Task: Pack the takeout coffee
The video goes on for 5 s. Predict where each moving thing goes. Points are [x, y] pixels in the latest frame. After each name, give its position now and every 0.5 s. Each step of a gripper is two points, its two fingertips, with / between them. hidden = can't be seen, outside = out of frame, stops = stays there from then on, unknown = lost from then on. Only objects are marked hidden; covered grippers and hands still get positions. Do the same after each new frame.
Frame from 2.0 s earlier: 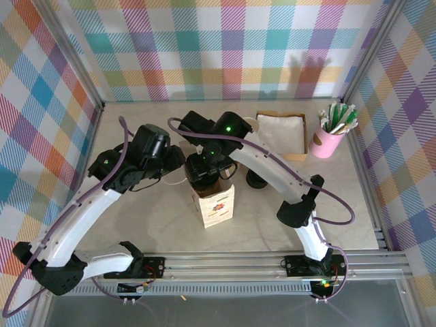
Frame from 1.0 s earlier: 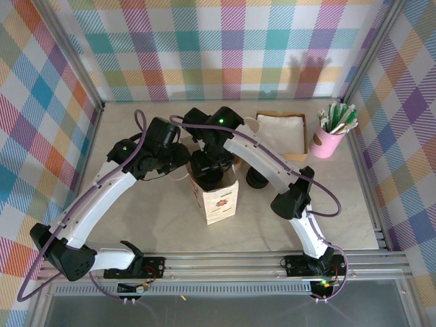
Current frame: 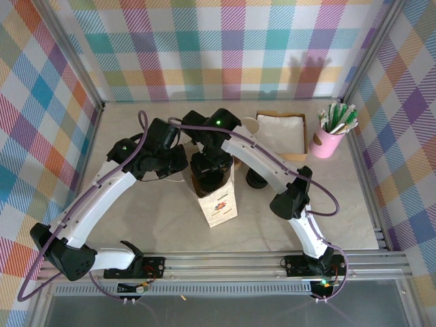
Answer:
white flower-print paper bag: [211, 185] [209, 195] [210, 196] [211, 196] [212, 196] [212, 197] [215, 196] [216, 195] [218, 194] [220, 193] [224, 193]
coffee cup with black lid: [211, 181] [209, 190] [209, 189] [211, 189] [215, 194] [217, 195] [215, 190] stops
robot's left gripper: [183, 164]/[183, 164] [184, 172]/[184, 172] [185, 174]/[185, 174] [184, 175]/[185, 174] [184, 174]/[184, 174] [185, 174]/[185, 174] [188, 175]/[188, 175] [187, 174]/[187, 174] [186, 174]/[187, 174] [185, 173]/[187, 172] [189, 171]/[197, 169]
robot's right gripper: [202, 175]/[218, 169] [202, 183]/[219, 176] [201, 182]/[217, 175] [206, 184]/[222, 176] [207, 189]/[222, 181] [210, 194]/[225, 185] [205, 184]/[221, 176] [207, 182]/[222, 174] stops

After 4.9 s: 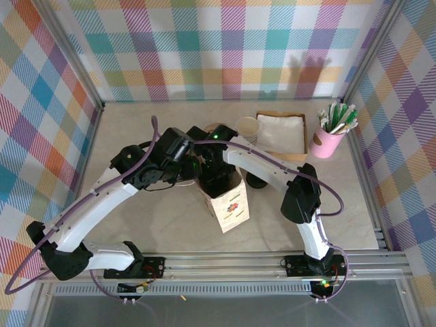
white flower-print paper bag: [223, 193] [227, 193] [229, 193] [230, 194] [232, 193] [230, 192] [224, 198] [223, 199] [221, 196] [220, 193] [215, 191]
robot's left gripper: [187, 171]/[196, 169] [190, 172]/[199, 170] [196, 171]/[197, 171] [197, 172]/[197, 172] [200, 175]/[200, 175] [197, 172]/[197, 172] [189, 176]/[189, 176] [184, 177]/[191, 178] [183, 167]/[195, 169] [182, 164]/[195, 167] [164, 169]/[177, 167]
robot's right gripper: [208, 182]/[223, 174] [210, 183]/[224, 174] [212, 183]/[227, 175] [214, 184]/[230, 176] [216, 182]/[232, 175] [216, 180]/[231, 172] [208, 186]/[223, 178] [209, 188]/[223, 180] [207, 186]/[221, 178] stops

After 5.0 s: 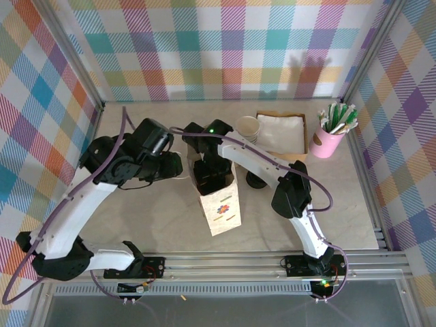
white flower-print paper bag: [215, 191] [216, 193] [215, 195] [218, 198] [219, 197] [216, 193] [210, 190] [206, 188] [204, 188] [201, 190] [199, 191]
coffee cup with black lid: [212, 187] [213, 188] [214, 189] [215, 189] [215, 189] [212, 188] [208, 187] [206, 187] [204, 187] [201, 188] [196, 191]
robot's left gripper: [164, 170]/[177, 167] [181, 179]/[192, 175] [188, 181]/[188, 181] [193, 188]/[193, 188] [192, 190]/[192, 190] [191, 189]/[191, 189] [188, 187]/[188, 187] [184, 185]/[184, 185] [182, 184]/[183, 184] [178, 185]/[179, 185] [174, 185]/[175, 185]
robot's right gripper: [205, 182]/[221, 176] [205, 183]/[221, 178] [205, 183]/[221, 179] [208, 185]/[225, 180] [208, 186]/[225, 181] [205, 185]/[221, 180] [199, 184]/[220, 177] [198, 187]/[221, 179] [201, 183]/[214, 179] [199, 183]/[212, 180] [189, 191]/[207, 185]

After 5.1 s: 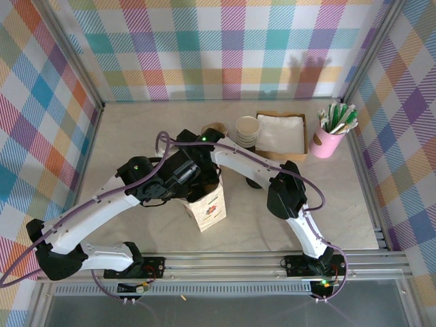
coffee cup with black lid: [196, 192] [196, 192] [193, 192] [187, 196] [186, 199] stops
robot's left gripper: [174, 185]/[175, 185] [176, 185]/[176, 185] [176, 185]/[176, 185] [171, 188]/[171, 188] [170, 194]/[170, 194] [171, 195]/[172, 195] stops
robot's right gripper: [188, 193]/[205, 187] [186, 194]/[201, 186] [185, 189]/[195, 183] [185, 181]/[189, 178] [184, 185]/[192, 181] [184, 192]/[196, 183] [185, 197]/[197, 185] [189, 197]/[198, 185] [185, 191]/[192, 183] [184, 192]/[190, 186] [187, 188]/[191, 185]

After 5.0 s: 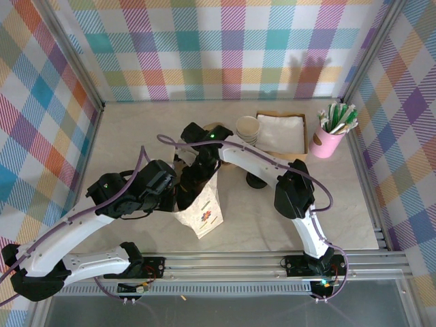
coffee cup with black lid: [185, 200] [183, 198] [181, 196] [181, 195] [181, 194] [182, 193] [183, 189] [182, 192] [181, 194] [185, 192] [189, 189]
robot's right gripper: [187, 188]/[191, 186] [186, 186]/[192, 185] [181, 185]/[192, 182] [183, 184]/[189, 183] [183, 182]/[189, 182] [184, 183]/[194, 185] [179, 175]/[195, 176] [178, 180]/[185, 178] [176, 187]/[181, 186] [184, 183]/[190, 181] [190, 181]/[198, 178]

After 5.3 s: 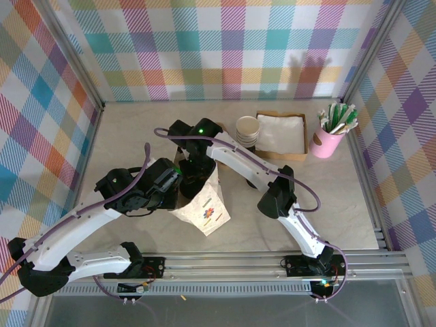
coffee cup with black lid: [191, 188] [194, 185] [193, 183] [192, 183] [190, 182] [191, 181] stops
robot's left gripper: [169, 197]/[169, 197] [171, 196]/[171, 196] [171, 196]/[171, 196] [171, 196]/[171, 196] [158, 198]/[169, 198] [148, 196]/[161, 195] [141, 194]/[154, 194] [143, 190]/[156, 190] [145, 187]/[157, 187] stops
robot's right gripper: [192, 180]/[202, 176] [191, 181]/[206, 174] [190, 180]/[207, 171] [188, 178]/[204, 169] [183, 177]/[199, 168] [181, 176]/[197, 167] [180, 175]/[196, 165] [181, 171]/[197, 162] [182, 170]/[193, 164] stops

